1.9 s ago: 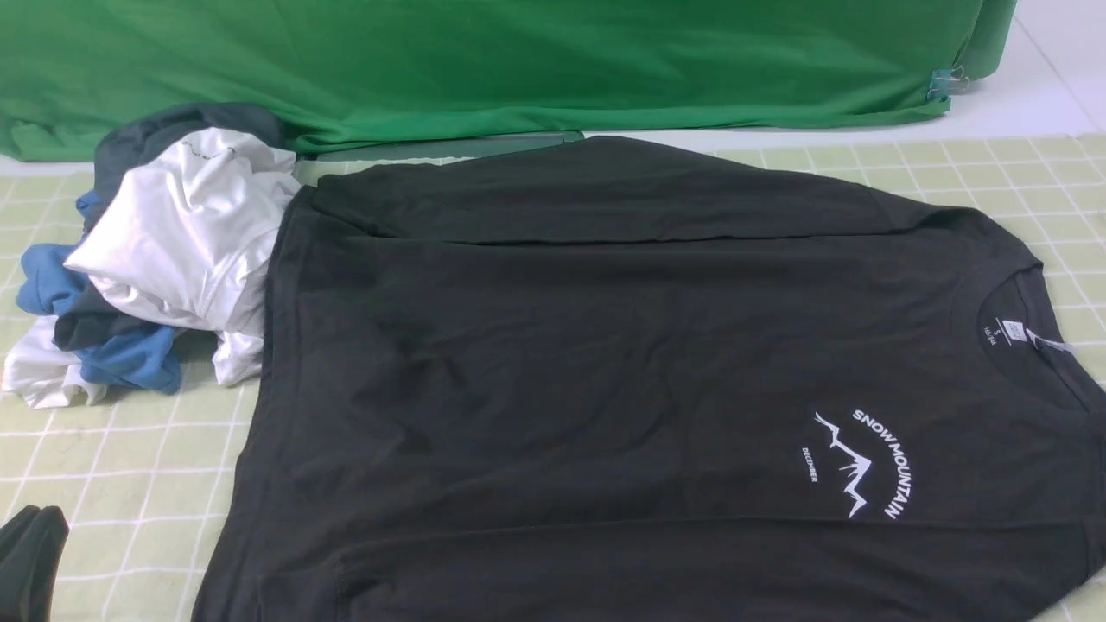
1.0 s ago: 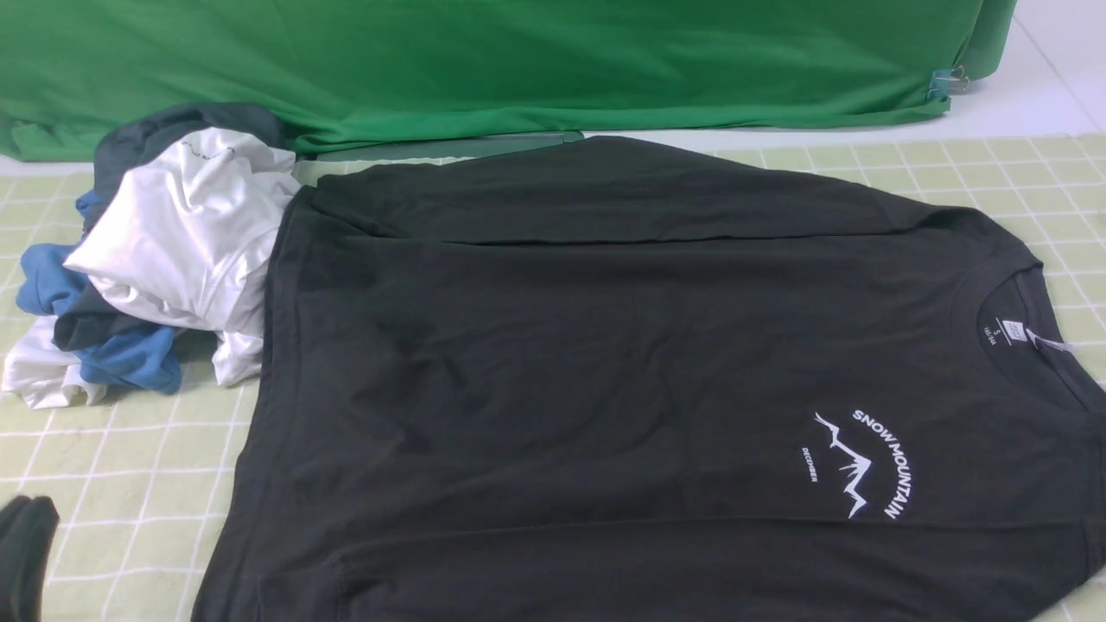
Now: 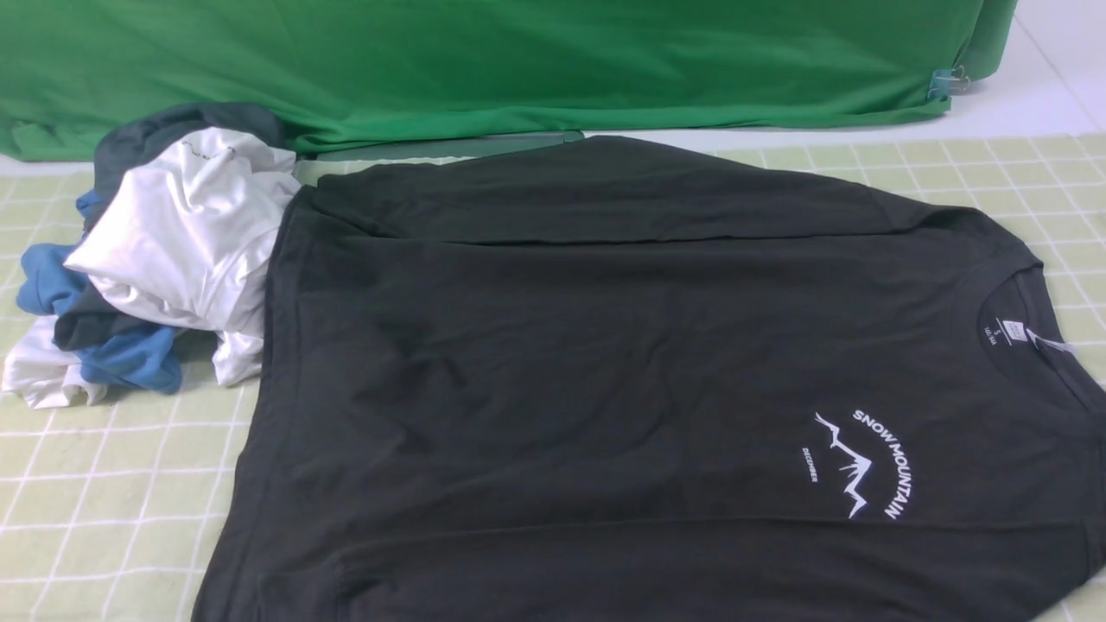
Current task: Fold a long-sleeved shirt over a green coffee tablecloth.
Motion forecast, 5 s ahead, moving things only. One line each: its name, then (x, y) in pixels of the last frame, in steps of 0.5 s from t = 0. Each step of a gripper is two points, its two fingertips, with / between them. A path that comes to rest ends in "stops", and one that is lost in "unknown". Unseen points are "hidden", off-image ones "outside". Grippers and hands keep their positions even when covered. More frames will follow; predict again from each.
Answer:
black long-sleeved shirt: (643, 401) (643, 401) (643, 401) (643, 401) (643, 400) (640, 397) (628, 389) (622, 383) stops
robot's left gripper: outside (238, 524)/(238, 524) (266, 576)/(283, 581) (262, 556)/(337, 580) (288, 588)/(298, 591) (311, 368)/(313, 368) (313, 251)/(315, 252) (297, 247)/(299, 248) (289, 200)/(304, 205) (254, 235)/(298, 245) (255, 320)/(256, 320)
robot's right gripper: outside outside outside outside outside outside outside outside outside (986, 526)/(1035, 521) (822, 606)/(882, 559)

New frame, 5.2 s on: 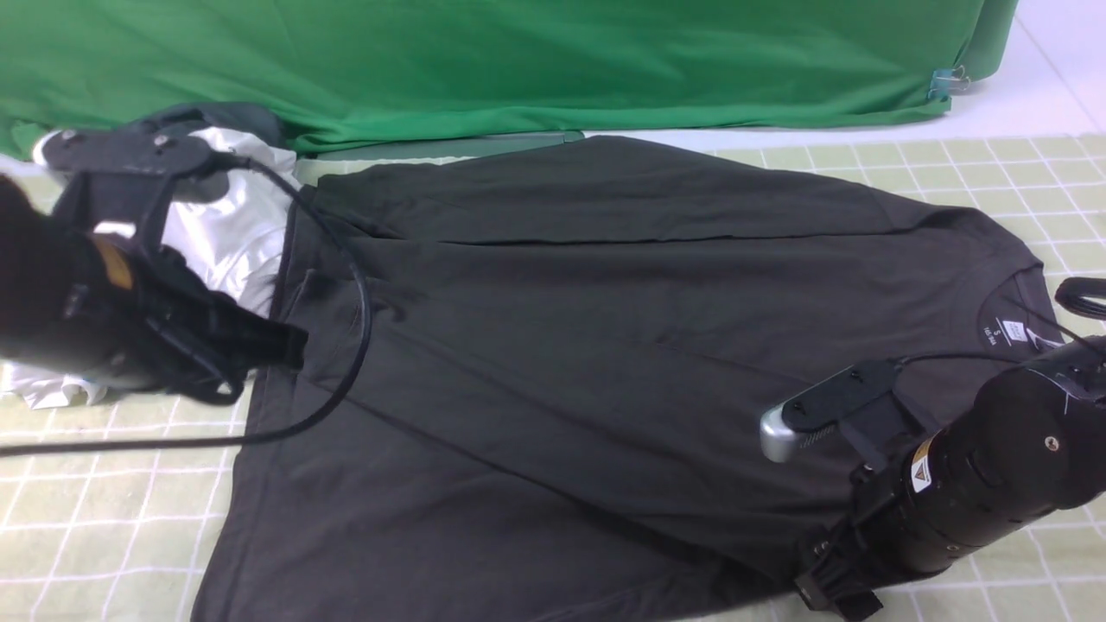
black long-sleeved shirt: (619, 380) (622, 384) (681, 423) (705, 439) (705, 439) (705, 439) (705, 439) (705, 439) (705, 440) (705, 446) (705, 452)
robot's left gripper: (235, 359)/(236, 359) (235, 354)/(236, 354) (245, 399)/(247, 400) (255, 397)/(257, 397) (374, 244)/(379, 244) (382, 264)/(439, 250) (348, 275)/(408, 251) (366, 265)/(403, 251) (394, 228)/(397, 227) (375, 201)/(378, 201) (340, 383)/(343, 383)
robot's right gripper: (809, 592)/(872, 549) (842, 564)/(846, 561) outside outside outside outside/(1057, 606) outside/(1052, 599) outside/(1051, 597) (1005, 595)/(1065, 556) outside outside

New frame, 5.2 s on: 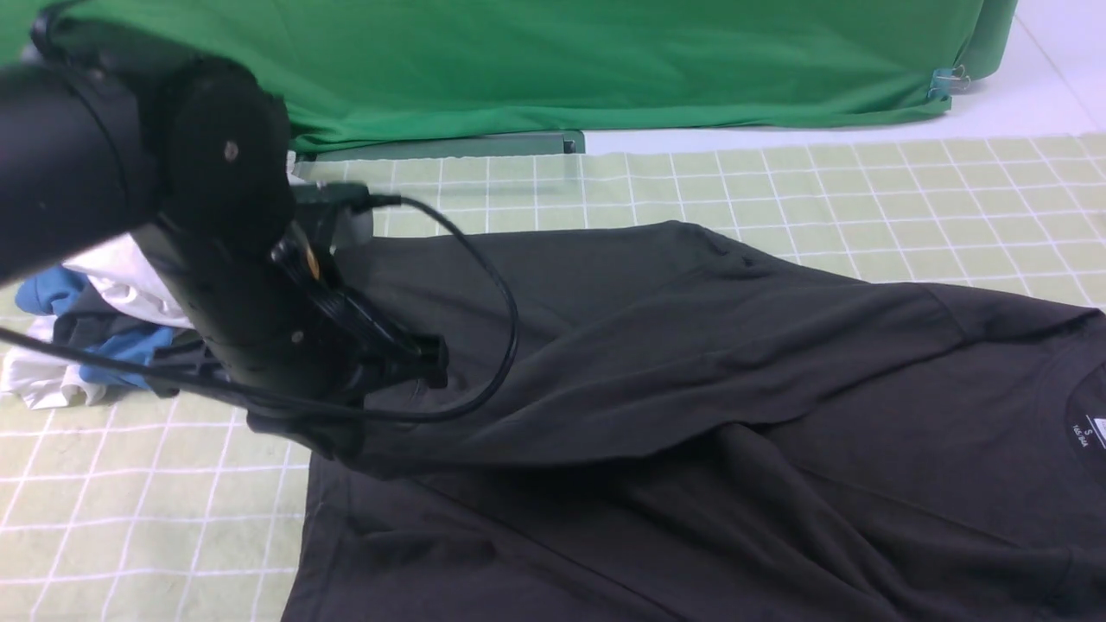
black long-sleeved shirt: (705, 454) (705, 456) (705, 457) (705, 458) (694, 459) (689, 461) (680, 444) (671, 423) (662, 402) (660, 353) (660, 339)
robot's left gripper: (342, 437)/(346, 437) (288, 471)/(363, 474) outside outside outside outside outside outside (201, 383)/(204, 382) (274, 230)/(276, 229) (291, 215)/(296, 214)
robot's right gripper: outside outside outside outside (1063, 504)/(1067, 499) outside outside outside (932, 434)/(934, 431) (837, 247)/(839, 244) (784, 236)/(788, 232)

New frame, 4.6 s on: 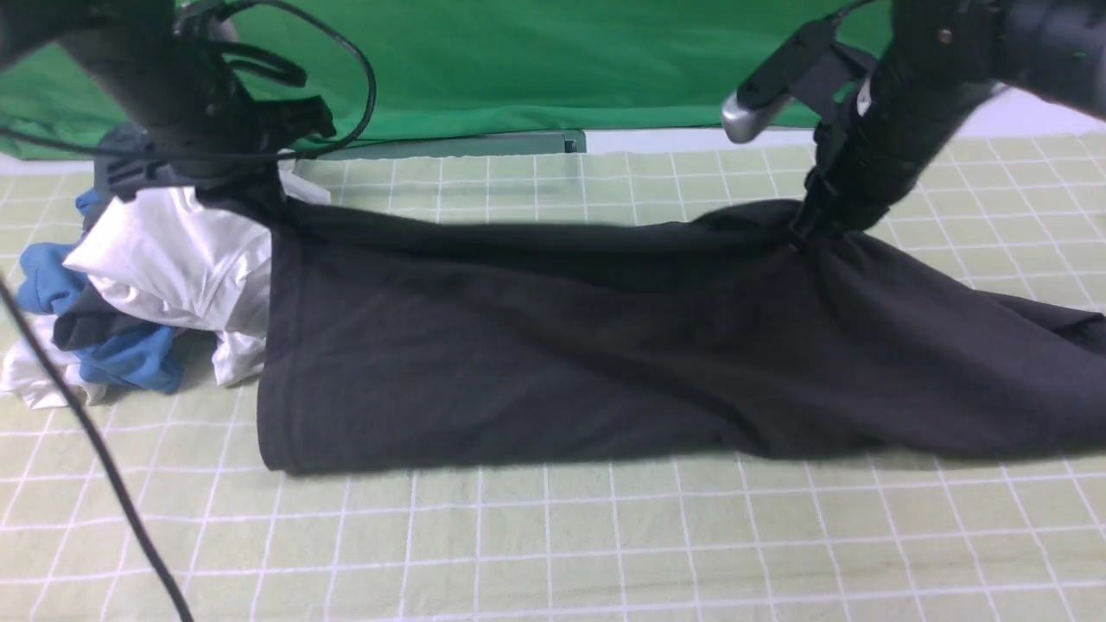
robot's left gripper: (279, 216)/(281, 215) (281, 219)/(293, 215) (280, 193)/(310, 187) (314, 216)/(329, 216) (352, 269)/(371, 267) (320, 212)/(321, 212) (324, 185)/(325, 184) (324, 182)/(326, 182) (324, 183)/(325, 183) (323, 189)/(324, 189) (397, 180)/(399, 180)
robot's right gripper: (825, 225)/(827, 223) (771, 236)/(783, 226) (806, 184)/(817, 175) (782, 194)/(782, 194) (776, 194)/(776, 194) (753, 193)/(773, 174) (703, 241)/(727, 219) (703, 250)/(712, 243) (711, 204)/(712, 203) (717, 184)/(752, 158) (1017, 135)/(1017, 135)

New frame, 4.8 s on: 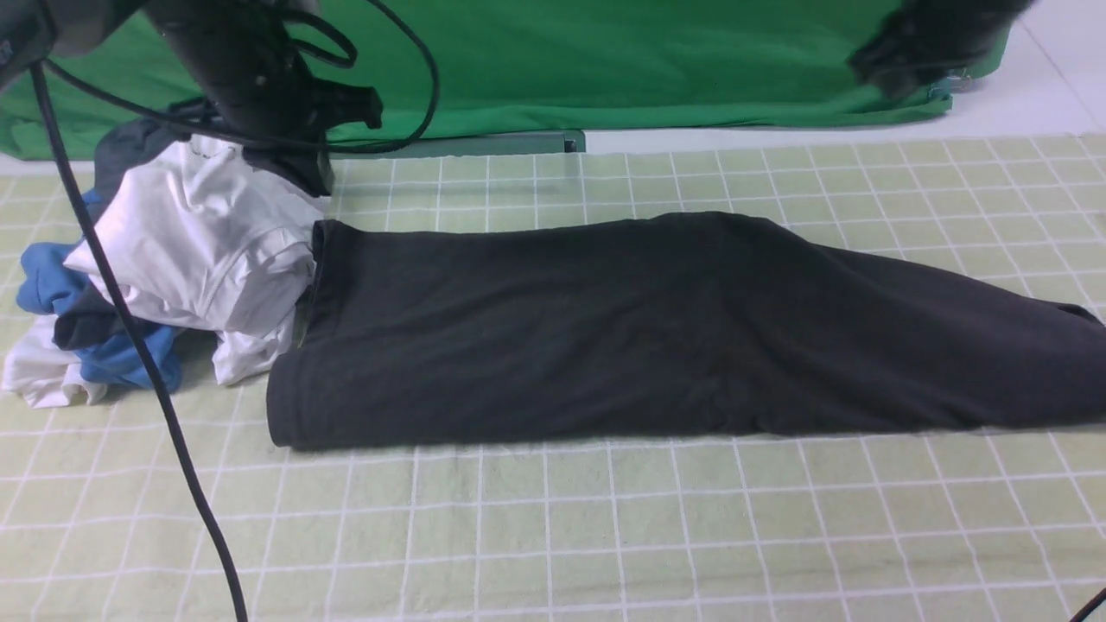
black long-sleeved shirt: (662, 333) (662, 333) (662, 333) (662, 333) (663, 333) (664, 333) (666, 333) (693, 331) (713, 326) (646, 327) (587, 332)
robot's left gripper: (330, 185)/(331, 185) (418, 269)/(419, 269) (410, 370)/(412, 370) (414, 394)/(416, 394) (412, 400)/(413, 400) (396, 324)/(397, 324) (319, 241)/(321, 241) (304, 250)/(306, 250) (300, 253)/(301, 253) (315, 229)/(317, 229) (316, 228)/(318, 228)
robot's right gripper: (890, 89)/(899, 85) (1057, 240)/(1091, 238) (1063, 326)/outside (1083, 307)/(1089, 307) outside (1074, 292)/outside (1057, 345)/outside outside outside (737, 184)/(746, 185) (460, 246)/(469, 248)

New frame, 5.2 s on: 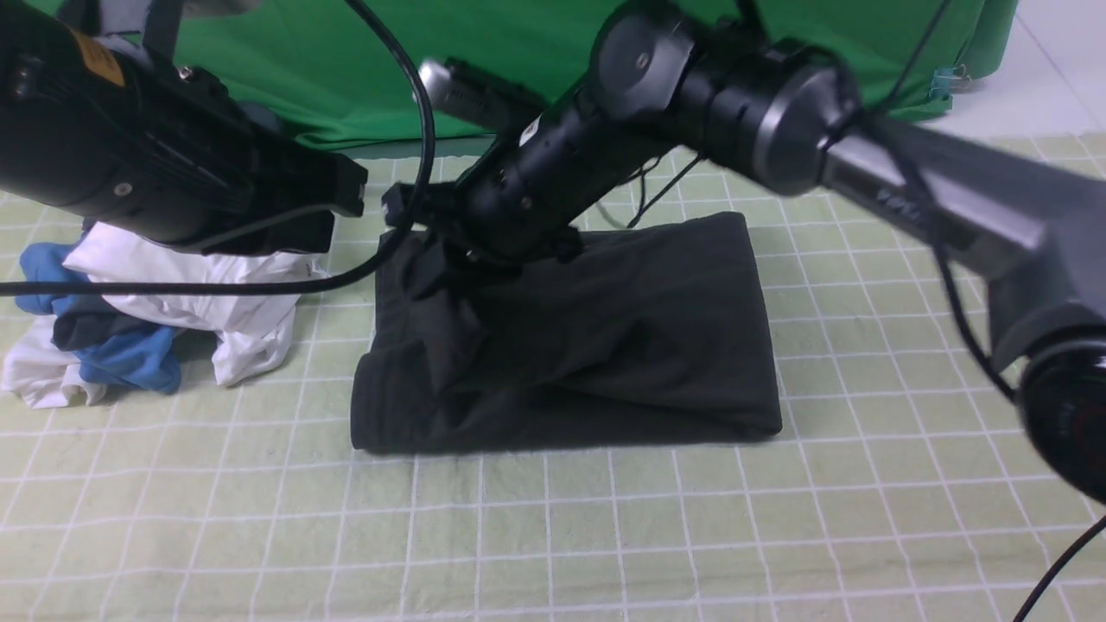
robot's left gripper: (315, 229)/(317, 229) (301, 233)/(303, 233) (420, 250)/(422, 250) (407, 362)/(409, 362) (319, 284)/(321, 284) (303, 335)/(389, 327) (364, 338)/(372, 337) (372, 261)/(377, 261) (364, 266)/(380, 266) (290, 272)/(345, 280) (297, 261)/(348, 269)
robot's right gripper: (413, 278)/(422, 279) (375, 249)/(426, 260) (703, 158)/(704, 158) (669, 316)/(669, 316) (656, 323)/(657, 322) (655, 320)/(656, 320) (655, 319)/(655, 319) (654, 318)/(654, 318) (655, 337)/(655, 336) stops

